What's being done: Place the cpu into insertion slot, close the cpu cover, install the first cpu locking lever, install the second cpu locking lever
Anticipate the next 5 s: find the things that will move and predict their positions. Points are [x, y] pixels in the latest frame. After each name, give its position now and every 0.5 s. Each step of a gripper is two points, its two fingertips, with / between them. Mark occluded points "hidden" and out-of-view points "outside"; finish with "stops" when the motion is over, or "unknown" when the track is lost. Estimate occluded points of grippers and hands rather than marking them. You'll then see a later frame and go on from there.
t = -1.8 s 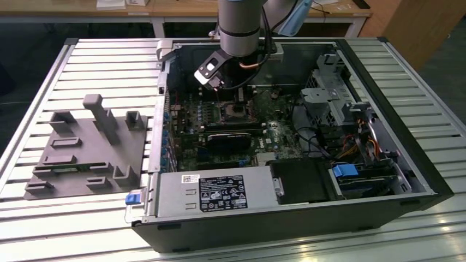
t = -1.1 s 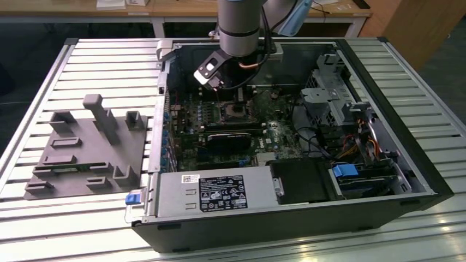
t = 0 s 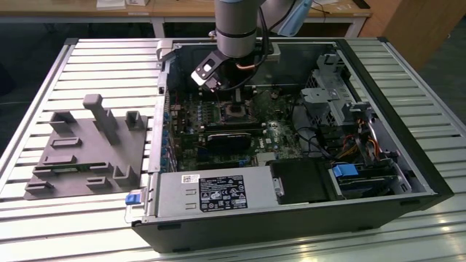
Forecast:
gripper: [236, 112]/[236, 112] [236, 113]/[236, 113] [236, 112]/[236, 112] [236, 110]/[236, 110] [237, 105]/[237, 105] [237, 100]/[237, 100] [237, 99]/[237, 99] stops

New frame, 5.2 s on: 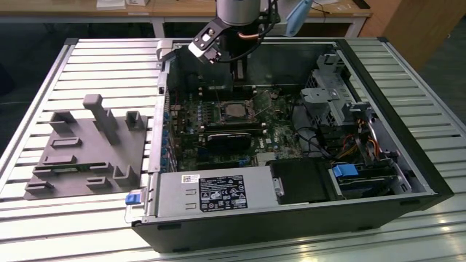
gripper: [238, 95]/[238, 95] [238, 95]/[238, 95] [238, 95]/[238, 95] [240, 95]/[240, 95] [242, 94]/[242, 94] [244, 94]/[244, 94] [246, 94]/[246, 94] [248, 94]/[248, 94] [250, 93]/[250, 93] [251, 93]/[251, 93] [258, 92]/[258, 92]

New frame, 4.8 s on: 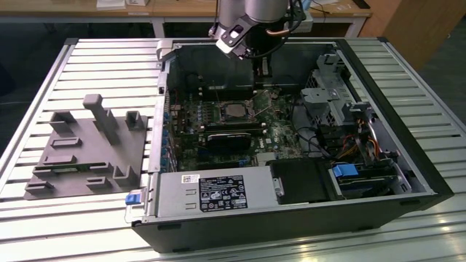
gripper: [253, 93]/[253, 93] [261, 92]/[261, 91] [265, 91]/[265, 91] [269, 90]/[269, 90] [269, 90]/[269, 90] [270, 90]/[270, 90] [271, 91]/[271, 91] [273, 91]/[273, 91] [274, 93]/[273, 93] stops

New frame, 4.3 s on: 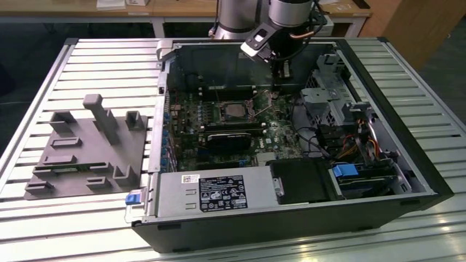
gripper: [274, 94]/[274, 93] [275, 95]/[275, 95] [276, 96]/[276, 96] [276, 97]/[276, 97] [277, 99]/[277, 99] [277, 101]/[277, 101] [277, 101]/[277, 101] [274, 102]/[274, 102] [270, 103]/[270, 103] [270, 103]/[270, 103] [266, 103]/[266, 103]

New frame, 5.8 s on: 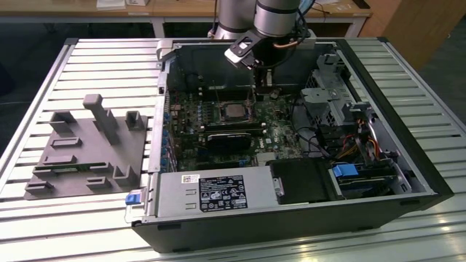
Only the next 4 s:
metal CPU socket cover: [251, 99] [247, 102] [242, 105] [238, 109] stops
gripper: [258, 103]/[258, 103] [253, 103]/[253, 103] [251, 104]/[251, 104] [249, 104]/[249, 104] [247, 105]/[247, 105] [245, 106]/[245, 106] [242, 106]/[242, 106] stops

